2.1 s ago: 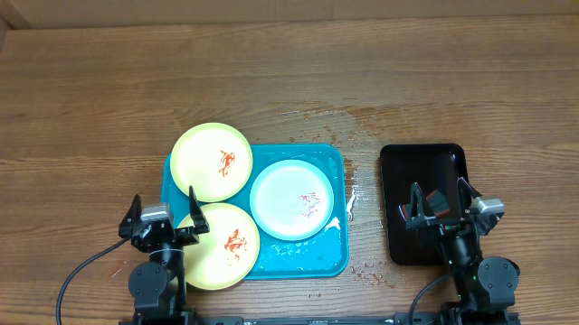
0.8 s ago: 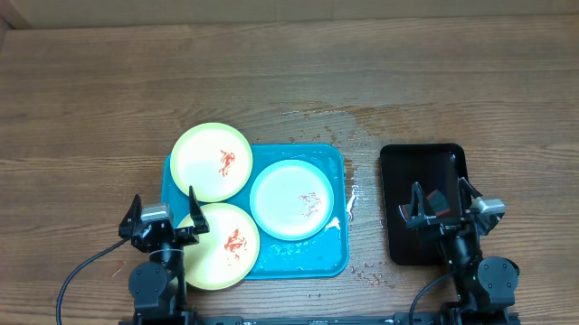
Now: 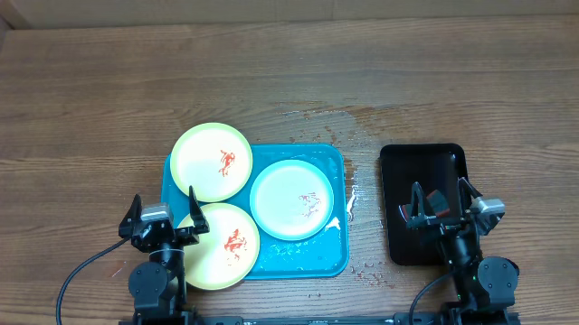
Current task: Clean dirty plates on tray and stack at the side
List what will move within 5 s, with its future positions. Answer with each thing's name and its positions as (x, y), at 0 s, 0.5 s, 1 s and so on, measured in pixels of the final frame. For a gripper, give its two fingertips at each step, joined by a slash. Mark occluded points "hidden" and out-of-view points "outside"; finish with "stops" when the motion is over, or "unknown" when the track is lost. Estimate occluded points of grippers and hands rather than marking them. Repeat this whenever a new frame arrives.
robot's left gripper: (141, 196)/(190, 188) (141, 196)/(190, 188) (141, 196)/(190, 188) (141, 196)/(190, 188) (141, 196)/(190, 188) (141, 196)/(191, 188) (173, 191)/(217, 192) (175, 172)/(218, 169) (192, 165)/(231, 152) (199, 180)/(238, 167) (200, 176)/(239, 164)
robot's right gripper: (416, 184)/(460, 180) (416, 184)/(460, 180) (417, 189)/(465, 182) (410, 166)/(458, 160) (401, 157)/(446, 170) (400, 170)/(445, 186) (395, 170)/(439, 186) (394, 166)/(437, 181) (399, 157)/(443, 176) (414, 172)/(458, 197) (389, 180)/(415, 217)

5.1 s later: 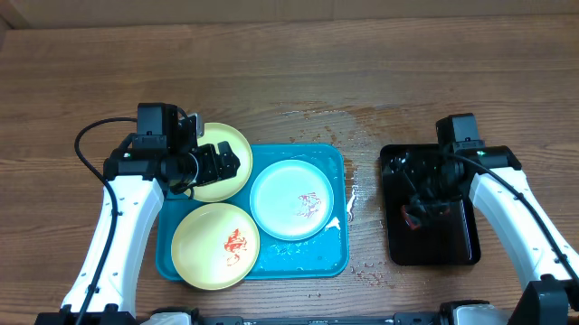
red and green sponge: (424, 209) (424, 209) (424, 209) (424, 209) (424, 209) (424, 201) (411, 203) (415, 206) stops
robot's left gripper: (201, 174)/(237, 163) (206, 170)/(232, 162) (205, 168)/(234, 159) (205, 168)/(233, 159) (207, 167)/(231, 159) (206, 165)/(233, 159) (213, 161)/(231, 161) (221, 165)/(242, 167) (231, 184)/(267, 188) (247, 200)/(266, 201) (240, 200)/(259, 200)
robot's right gripper: (386, 174)/(409, 212) (392, 180)/(410, 214) (428, 192)/(436, 229) (426, 199)/(435, 228) (429, 212)/(429, 212) (429, 200)/(429, 200) (404, 196)/(404, 196) (420, 202)/(420, 202) stops

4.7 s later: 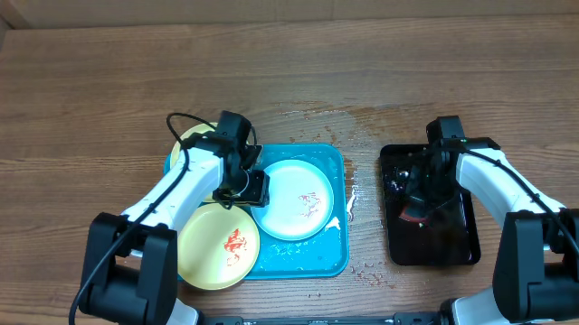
light blue plate: (291, 200) (291, 200) (299, 195) (301, 194) (303, 191) (302, 191) (304, 191) (306, 191) stops
yellow plate with red stain: (215, 246) (215, 246) (215, 246) (215, 246) (215, 246) (215, 246) (218, 246) (222, 247) stops
red and green sponge: (417, 206) (415, 206) (414, 206) (404, 177) (327, 174) (316, 193) (329, 192) (324, 191) (319, 189) (311, 190) (301, 196)
robot's left gripper: (245, 200)/(267, 202) (249, 199)/(259, 199) (262, 194)/(262, 194) (263, 192)/(263, 192) (265, 191)/(265, 191) (265, 191)/(265, 191) (266, 191)/(266, 191) (268, 192)/(268, 192) stops
robot's right gripper: (417, 203)/(417, 203) (416, 203)/(416, 203) (416, 203)/(416, 203) (407, 172)/(407, 172) (329, 174)/(329, 174) (321, 193)/(321, 193) (334, 190)/(334, 190) (309, 209)/(309, 209) (308, 191)/(309, 191) (346, 191)/(346, 191) (307, 221)/(307, 221)

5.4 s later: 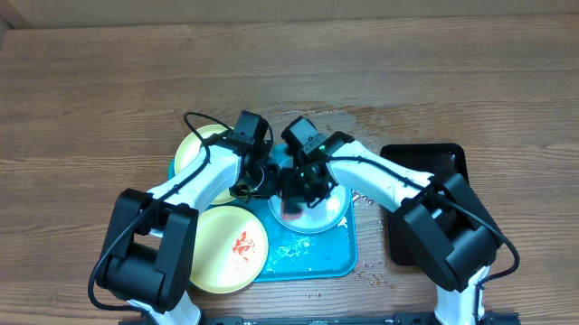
light blue plate: (309, 193) (310, 194) (311, 198) (312, 196) (312, 195) (312, 195) (313, 191) (315, 183) (316, 176) (331, 162) (369, 167)
red and green sponge: (292, 200) (312, 186) (333, 191) (323, 202) (349, 197) (404, 193) (425, 199) (421, 207) (417, 214) stops
robot's left gripper: (271, 194)/(271, 194) (271, 194)/(271, 194) (273, 195)/(273, 195) (273, 195)/(273, 195) (273, 194)/(274, 194) (273, 193)/(274, 193) (274, 193)/(274, 193) (274, 193)/(274, 193) (276, 180)/(276, 180) (286, 154)/(286, 154) (337, 146)/(338, 146)
robot's right gripper: (291, 199)/(291, 199) (321, 176)/(321, 176) (340, 188)/(341, 188) (309, 210)/(309, 210) (343, 189)/(343, 189) (424, 181)/(424, 181) (428, 207)/(428, 207) (404, 205)/(444, 225) (411, 140)/(455, 161) (438, 111)/(484, 136) (491, 73)/(543, 103)

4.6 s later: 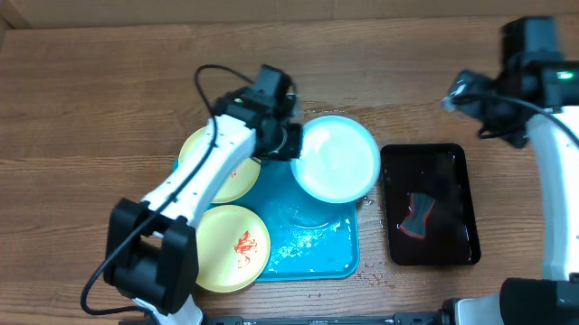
light blue plate: (335, 159) (377, 169) (420, 179) (427, 178) (423, 169) (436, 163) (436, 152) (439, 164) (443, 176) (421, 174) (301, 114)
robot's left gripper: (295, 152)/(295, 152) (341, 140)/(342, 140) (387, 154)/(387, 154) (404, 154)/(404, 154) (399, 146)/(399, 146) (424, 138)/(424, 138) (428, 128)/(428, 128) (428, 129)/(428, 129) (421, 138)/(421, 138) (400, 133)/(400, 133) (260, 73)/(260, 73)
robot's right gripper: (455, 102)/(502, 129) (494, 67)/(547, 98) (500, 54)/(554, 86) (497, 54)/(551, 85) outside outside outside outside outside (521, 0)/(577, 23) (506, 29)/(559, 52)

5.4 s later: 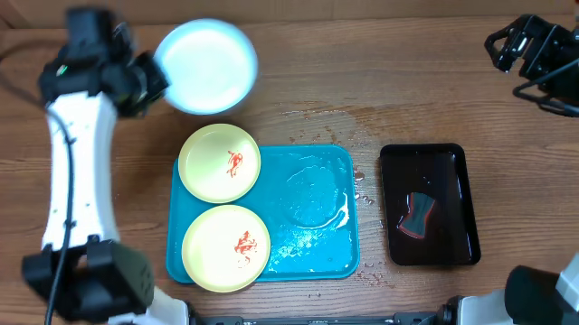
light blue plate: (205, 66) (163, 110) (121, 154) (96, 181) stops
yellow plate with red stain: (219, 163) (219, 163) (219, 163) (219, 163) (219, 163) (219, 163) (225, 162) (233, 160) (245, 161) (272, 173) (299, 185)
robot's left gripper: (161, 90)/(161, 90) (96, 182)/(96, 182) (69, 209)/(69, 209) (85, 230)/(93, 200) (77, 193)/(93, 166) (155, 170)/(184, 157) (175, 169)/(188, 164) (186, 168)/(201, 164) (203, 165)/(203, 165) (243, 158)/(243, 158) (268, 172)/(268, 172)
robot's right gripper: (486, 44)/(533, 69) (447, 58)/(495, 78) (443, 74)/(491, 94) (443, 75)/(490, 93) (443, 74)/(490, 94) (438, 73)/(485, 93) (438, 73)/(485, 93) (438, 73)/(485, 93) (438, 73)/(484, 93) (436, 76)/(482, 97) (423, 106)/(465, 127)

